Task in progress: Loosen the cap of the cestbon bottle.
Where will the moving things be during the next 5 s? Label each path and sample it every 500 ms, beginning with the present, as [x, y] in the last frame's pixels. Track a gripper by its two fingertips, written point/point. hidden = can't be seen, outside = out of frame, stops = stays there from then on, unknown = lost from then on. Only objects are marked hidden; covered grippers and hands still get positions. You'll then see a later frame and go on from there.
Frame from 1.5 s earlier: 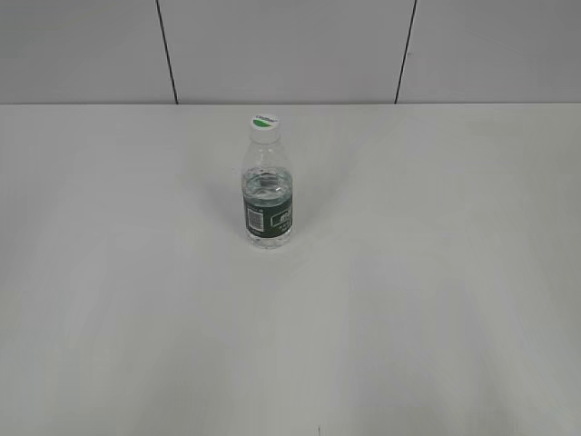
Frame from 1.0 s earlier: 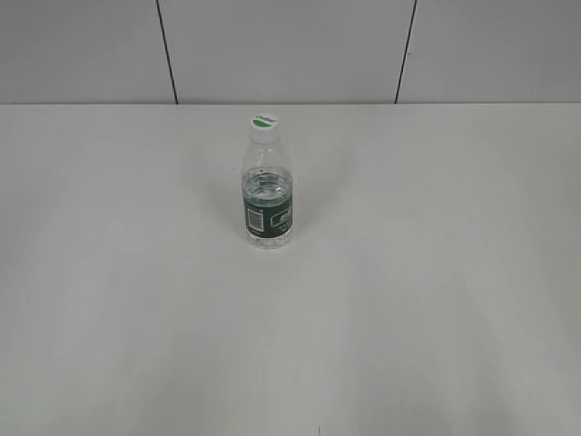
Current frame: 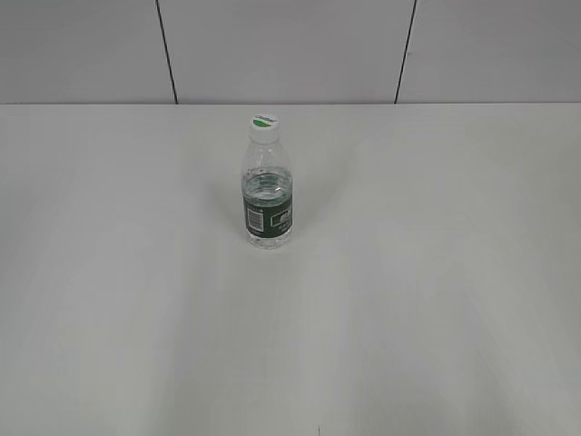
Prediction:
robot's left gripper: outside outside outside [59, 94]/[85, 98] [141, 142]/[155, 149] [175, 152]/[181, 166] [195, 159]/[198, 171] [208, 157]/[212, 173] [236, 178]/[244, 202] [252, 185]/[260, 210] [281, 191]/[287, 216]

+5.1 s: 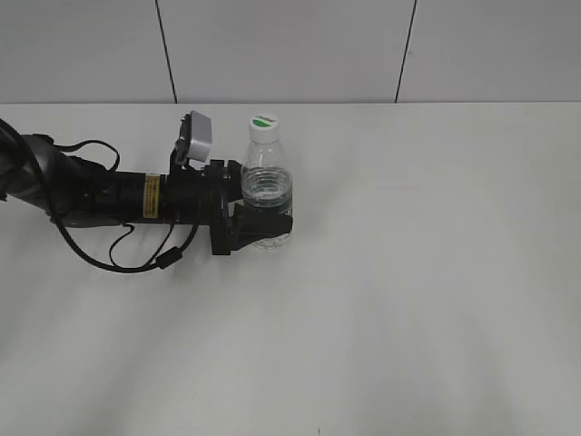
clear water bottle with green label: [267, 190] [267, 192] [268, 194] [276, 198] [289, 204] [303, 210] [310, 213] stops
white and green bottle cap: [264, 127] [265, 129] [266, 130] [275, 134] [290, 139] [306, 145] [313, 147] stops
robot's left gripper: [287, 192]/[292, 217] [292, 194]/[297, 219] [293, 199]/[296, 221] [293, 199]/[296, 220] [294, 199]/[298, 221] [327, 217]/[330, 241] [335, 218]/[338, 242] stops
robot's right gripper: outside outside outside outside outside outside outside [455, 38]/[511, 40] [347, 88]/[397, 94] [314, 120]/[361, 124] [305, 132]/[348, 139]

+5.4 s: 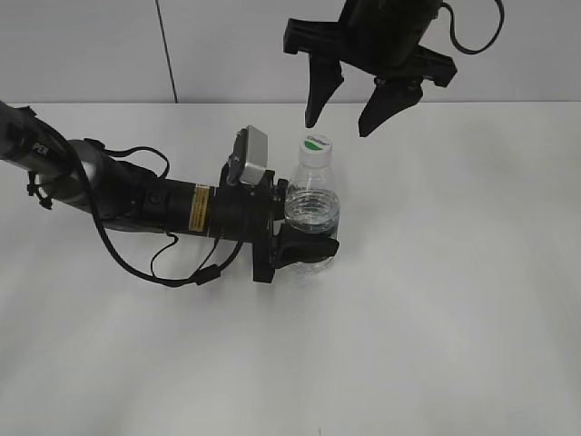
robot's right gripper: [306, 124]/[349, 130] [302, 124]/[347, 132] [291, 146]/[334, 152] [299, 143]/[331, 147] [295, 144]/[328, 148] [290, 146]/[328, 149] [291, 149]/[328, 151] [298, 150]/[325, 151] [301, 155]/[322, 146] [305, 157]/[317, 142] [310, 157]/[313, 138]

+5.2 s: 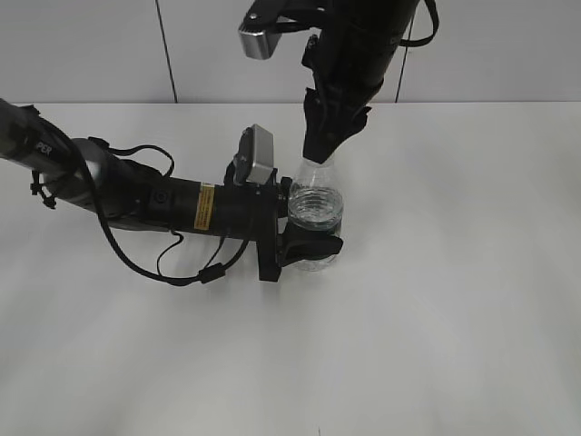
robot's right gripper: [311, 157]/[313, 137] [312, 157]/[313, 137] [314, 160]/[318, 132] [304, 141]/[320, 118] [297, 108]/[333, 103] [294, 113]/[334, 115] [291, 137]/[330, 139] [295, 152]/[333, 154] [298, 152]/[329, 153] [302, 153]/[327, 149] [308, 157]/[323, 143]

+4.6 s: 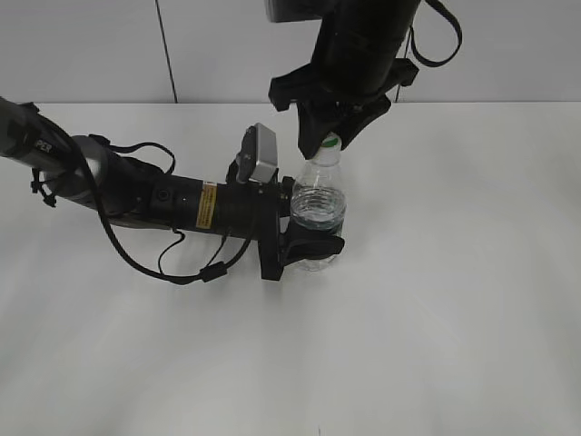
robot's right gripper: [305, 154]/[328, 147] [310, 157]/[322, 141] [315, 159]/[319, 139] [316, 159]/[316, 138] [315, 160]/[316, 137] [307, 163]/[311, 137] [297, 127]/[311, 104] [289, 113]/[320, 103] [294, 91]/[333, 95] [307, 130]/[345, 132] [302, 134]/[340, 137]

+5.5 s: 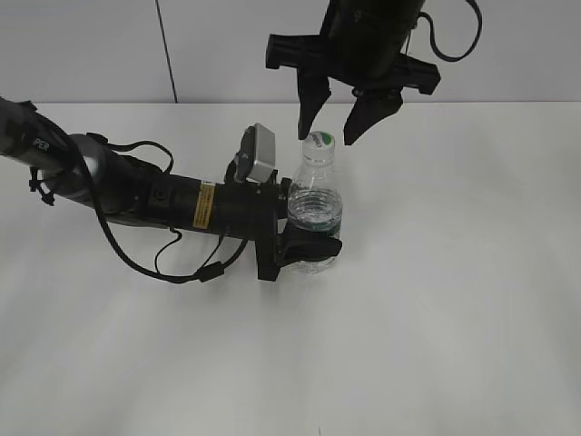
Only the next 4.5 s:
white and green bottle cap: [319, 145] [319, 145] [319, 145] [318, 145] [317, 145] [317, 145] [316, 143] [314, 125] [332, 103] [387, 79]
robot's right gripper: [298, 136]/[336, 140] [292, 151]/[329, 154] [295, 152]/[327, 154] [298, 154]/[324, 151] [304, 159]/[317, 144] [311, 161]/[310, 140] [312, 156]/[308, 135] [310, 142]/[308, 121] [317, 123]/[319, 101] [378, 92]/[391, 79]

